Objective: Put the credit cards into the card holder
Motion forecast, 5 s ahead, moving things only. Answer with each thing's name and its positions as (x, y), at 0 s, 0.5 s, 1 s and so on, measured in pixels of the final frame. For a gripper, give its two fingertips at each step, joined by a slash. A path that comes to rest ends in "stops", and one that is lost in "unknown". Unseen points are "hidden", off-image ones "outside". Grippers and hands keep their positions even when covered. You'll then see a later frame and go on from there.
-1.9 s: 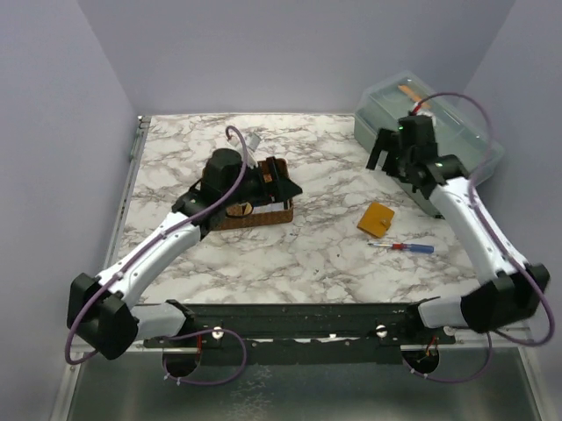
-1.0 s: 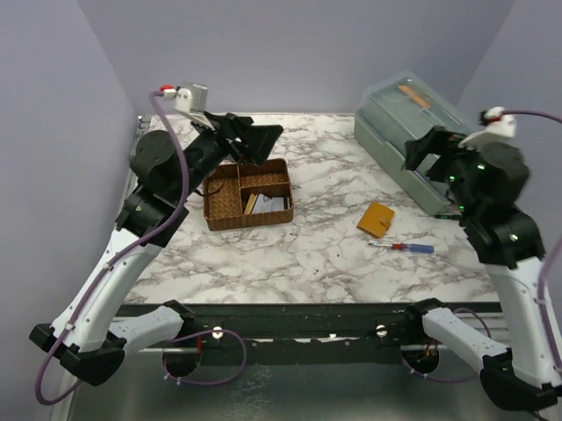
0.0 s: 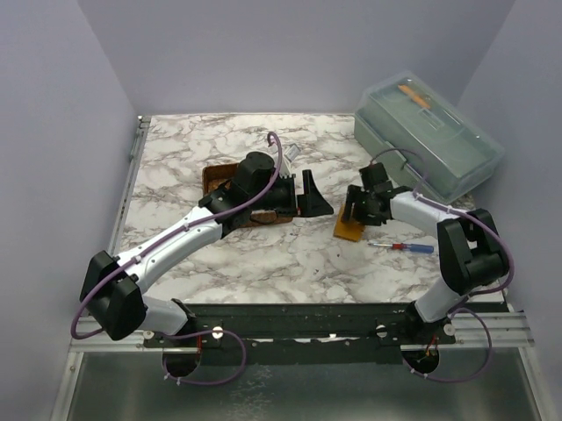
orange card holder: (350, 224) (342, 232) (334, 241) (328, 248) (328, 248) (329, 248) stops
robot's left gripper: (311, 211)/(333, 211) (305, 225)/(327, 222) (311, 245)/(324, 243) (314, 247)/(325, 246) (315, 249)/(325, 248) (316, 250)/(325, 249) (319, 251)/(327, 251) stops
robot's right gripper: (343, 219)/(362, 223) (325, 245)/(345, 245) (335, 248)/(344, 248) (342, 245)/(344, 245) (341, 243)/(344, 243) (343, 243)/(343, 243) (337, 243)/(337, 243) (338, 243)/(338, 243) (339, 242)/(339, 242) (333, 242)/(337, 242) (331, 243)/(336, 244)

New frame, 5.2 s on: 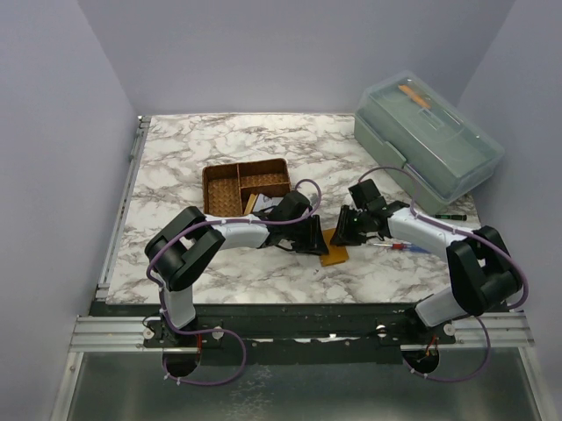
robot's left gripper: (322, 253)/(328, 252) (323, 253)/(329, 253) (323, 254)/(329, 253) (323, 254)/(328, 253) (323, 254)/(328, 253) (323, 254)/(328, 253) (323, 254)/(328, 253) (323, 254)/(328, 254) (323, 254)/(328, 254) (322, 254)/(328, 253) (314, 246)/(320, 245)
robot's right gripper: (332, 241)/(338, 243) (334, 241)/(343, 242) (334, 241)/(341, 241) (340, 240)/(340, 240) (338, 239)/(338, 239) (336, 240)/(336, 240) (334, 241)/(334, 241) (330, 244)/(330, 244) (331, 243)/(331, 243) (324, 246)/(324, 246) (330, 225)/(339, 229)

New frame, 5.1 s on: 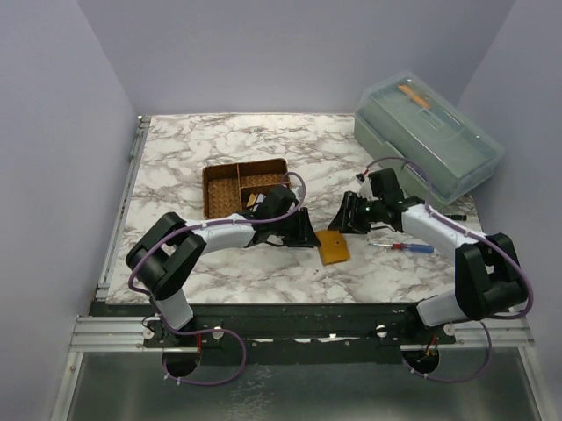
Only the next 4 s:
orange card holder: (333, 246) (334, 245) (346, 235) (365, 221) (370, 219) (376, 216) (383, 211) stops
robot's left gripper: (314, 245)/(320, 244) (318, 244)/(323, 243) (317, 245)/(323, 244) (317, 245)/(322, 244) (315, 247)/(321, 246) (316, 246)/(321, 245) (317, 228)/(326, 226) (271, 125)/(296, 135) (185, 102)/(223, 118)
robot's right gripper: (329, 228)/(339, 231) (332, 246)/(344, 246) (350, 231)/(356, 232) (372, 218)/(382, 221) (367, 210)/(380, 213) (347, 221)/(362, 224) (363, 205)/(380, 209) (422, 118)/(460, 117) (485, 127)/(532, 129)

